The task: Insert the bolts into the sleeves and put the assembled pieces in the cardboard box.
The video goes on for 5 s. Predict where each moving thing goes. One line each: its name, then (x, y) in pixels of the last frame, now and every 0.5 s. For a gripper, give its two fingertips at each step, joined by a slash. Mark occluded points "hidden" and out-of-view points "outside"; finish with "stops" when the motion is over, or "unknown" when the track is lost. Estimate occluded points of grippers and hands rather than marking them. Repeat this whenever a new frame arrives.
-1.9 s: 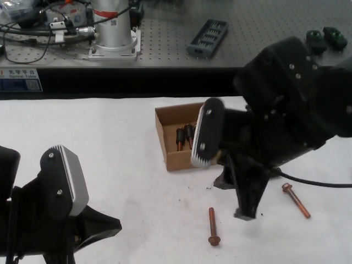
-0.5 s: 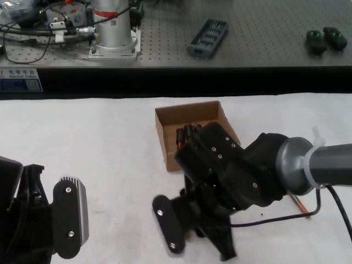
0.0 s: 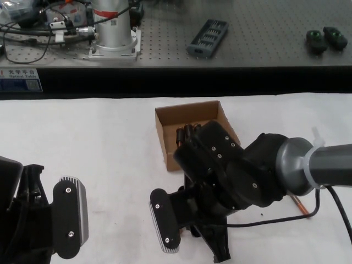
copper bolt: hidden hidden hidden hidden (285, 150) (325, 178) hidden hidden hidden hidden hidden
left gripper: (47, 228)/(47, 236) (47, 228)/(47, 236) (66, 221)/(66, 229) (84, 215)/(86, 221) (113, 190)/(117, 199) (163, 163)/(170, 177) (214, 166)/(219, 181) (245, 163)/(249, 177) (271, 162)/(273, 176) (277, 167)/(277, 186) (277, 164)/(276, 179)
right gripper: (194, 229)/(198, 215) (191, 230)/(194, 223) (214, 193)/(219, 186) (237, 156)/(244, 148) (276, 151)/(285, 142) (315, 176)/(324, 166) outside outside outside outside outside

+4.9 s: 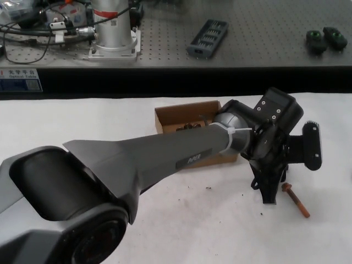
black sleeve: hidden hidden hidden hidden (281, 165) hidden hidden hidden (266, 194) hidden hidden
left gripper: (278, 163)/(277, 180) (273, 166)/(272, 176) (272, 172)/(271, 178) (282, 172)/(281, 180) (299, 164)/(297, 172) (284, 168)/(281, 180) (276, 173)/(272, 184) (271, 180)/(269, 190) (271, 175)/(271, 195) (270, 179)/(270, 201) (267, 185)/(265, 204)

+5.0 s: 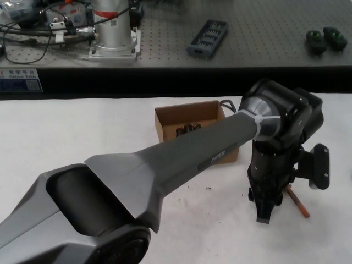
copper bolt: hidden hidden hidden hidden (315, 189) (253, 198) (175, 178) (209, 136) (186, 154) (177, 153) (174, 156)
black sleeve: hidden hidden hidden (186, 115) (140, 164) (107, 183) (102, 157) (123, 159) (162, 190) (169, 186) (170, 189)
left gripper: (267, 185)/(265, 204) (266, 189)/(265, 200) (269, 188)/(266, 196) (207, 127)/(201, 137) (145, 161)/(143, 175) (108, 177)/(113, 195) (100, 150)/(111, 167) (122, 152)/(131, 167) (162, 184)/(168, 198) (168, 180)/(174, 194) (170, 182)/(176, 197)
right gripper: outside outside outside outside (305, 196)/(317, 178) (244, 206)/(254, 187) (166, 182)/(174, 169) (201, 137)/(210, 127) (180, 154)/(187, 145) (170, 154)/(177, 145) (167, 157)/(175, 148)

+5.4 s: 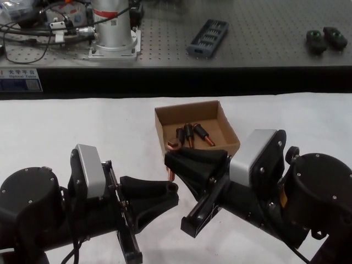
copper bolt: (173, 159) (169, 164) (166, 168) (164, 173) (164, 175) (162, 173) (158, 185) (156, 187) (156, 138) (162, 67) (173, 104)
black sleeve: (172, 191) (168, 191) (165, 190) (164, 191) (163, 191) (160, 187) (158, 185) (156, 183) (157, 134) (165, 61) (176, 99)
left gripper: (171, 184)/(177, 199) (167, 183)/(173, 198) (164, 182)/(170, 197) (164, 184)/(170, 199) (164, 183)/(170, 199) (161, 179)/(166, 195) (158, 177)/(161, 193) (157, 174)/(161, 190) (159, 127)/(162, 140) (169, 56)/(169, 67) (180, 96)/(181, 106)
right gripper: (166, 160)/(173, 151) (162, 164)/(169, 155) (159, 169)/(166, 159) (158, 175)/(165, 165) (159, 177)/(165, 167) (156, 175)/(163, 165) (148, 180)/(175, 157) (162, 178)/(192, 146) (195, 168)/(230, 134) (221, 160)/(263, 127) (248, 156)/(293, 125)

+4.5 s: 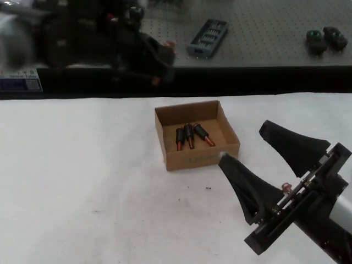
copper bolt: (163, 63) (174, 107) (180, 133) (181, 137) hidden hidden hidden hidden hidden hidden hidden
black sleeve: (166, 57) (177, 102) (183, 126) hidden hidden hidden hidden hidden hidden hidden hidden
left gripper: (170, 52)/(170, 63) (181, 99)/(181, 109) (189, 125)/(193, 138) (195, 118)/(203, 133) (215, 117)/(227, 130) (256, 156)/(263, 175) (283, 178)/(272, 199) (300, 190)/(282, 210) (303, 195)/(290, 210) (300, 196)/(292, 206) (266, 175)/(264, 182)
right gripper: (221, 160)/(263, 127) (250, 156)/(296, 125) (266, 153)/(313, 123) (286, 143)/(325, 115) (337, 118)/(351, 96) outside outside outside outside outside outside

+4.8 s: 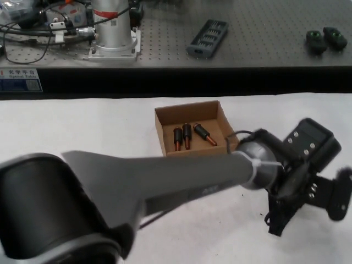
copper bolt: hidden hidden (163, 107) (109, 116) (100, 148) (106, 154) (112, 167) (115, 189) (113, 209) (112, 229) (113, 231)
left gripper: (298, 197)/(293, 203) (229, 150)/(230, 158) (160, 103)/(166, 112) (109, 108)/(115, 119) (95, 141)/(106, 150) (101, 147)/(112, 156) (110, 161)/(118, 169) (115, 183)/(118, 192) (115, 204)/(110, 213) (115, 224)/(102, 234) (111, 213)/(104, 223)

